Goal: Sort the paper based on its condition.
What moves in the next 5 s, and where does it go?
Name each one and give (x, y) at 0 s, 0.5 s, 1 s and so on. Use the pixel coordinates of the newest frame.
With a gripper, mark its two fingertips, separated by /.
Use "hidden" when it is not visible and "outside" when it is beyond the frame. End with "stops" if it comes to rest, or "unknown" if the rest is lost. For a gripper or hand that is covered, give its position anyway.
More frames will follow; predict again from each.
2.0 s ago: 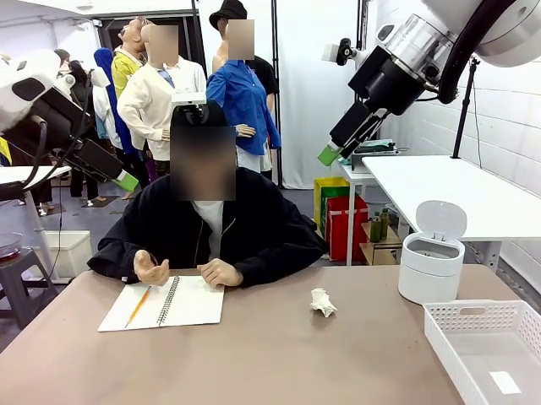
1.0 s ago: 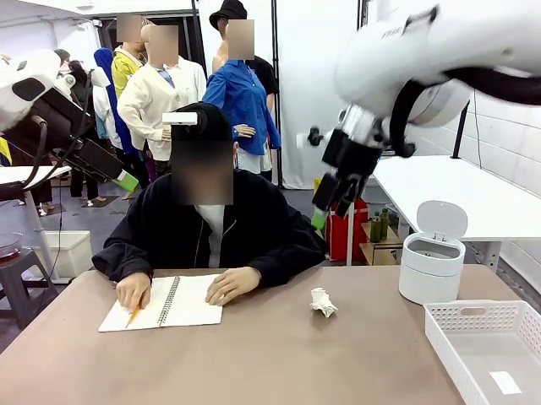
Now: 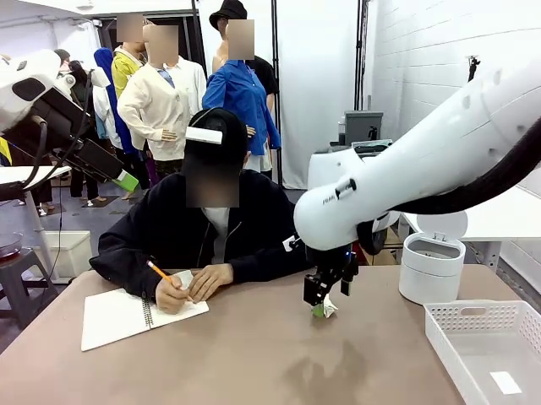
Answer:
crumpled white paper: (323, 302) (323, 302) (323, 302) (323, 302) (323, 302) (325, 303) (327, 303) (335, 290) (339, 250) (344, 202) (355, 183)
robot's right gripper: (347, 297)/(322, 315) (337, 297)/(310, 312) (336, 294)/(310, 308) (336, 292)/(310, 306) (333, 304)/(307, 318) (333, 303)/(307, 317) (328, 305)/(313, 314) (332, 299)/(329, 301) (336, 256)/(333, 257) (335, 200)/(332, 201) (358, 177)/(355, 177)

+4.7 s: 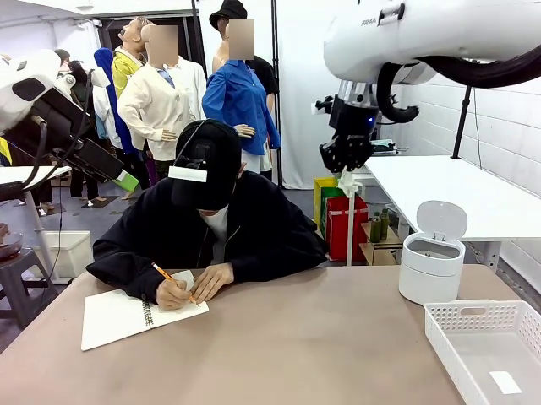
crumpled white paper: (347, 183) (360, 183) (373, 183) (404, 205) (423, 214) (434, 214) (435, 213) (440, 208) hidden hidden hidden
robot's right gripper: (343, 185)/(341, 185) (355, 178)/(352, 178) (370, 188)/(367, 188) (406, 214)/(404, 214) (422, 218)/(420, 218) (429, 217)/(427, 217) (431, 216)/(422, 218) (440, 212)/(415, 218) (444, 208)/(412, 216) (431, 206)/(399, 211) (409, 198)/(379, 201)

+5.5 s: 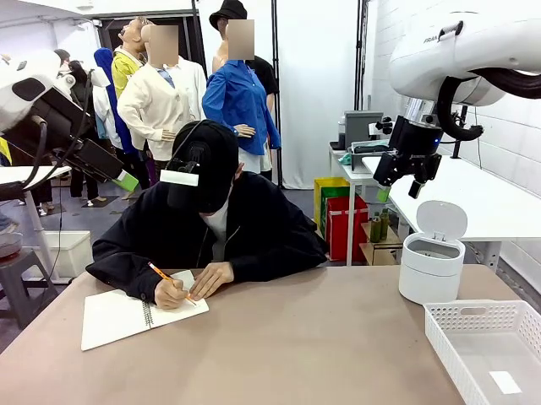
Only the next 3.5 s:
robot's right gripper: (413, 199)/(383, 201) (413, 199)/(383, 201) (405, 190)/(375, 190) (363, 141)/(337, 132) (337, 160)/(319, 161) (339, 156)/(319, 163) (342, 159)/(322, 169) (343, 158)/(323, 169)

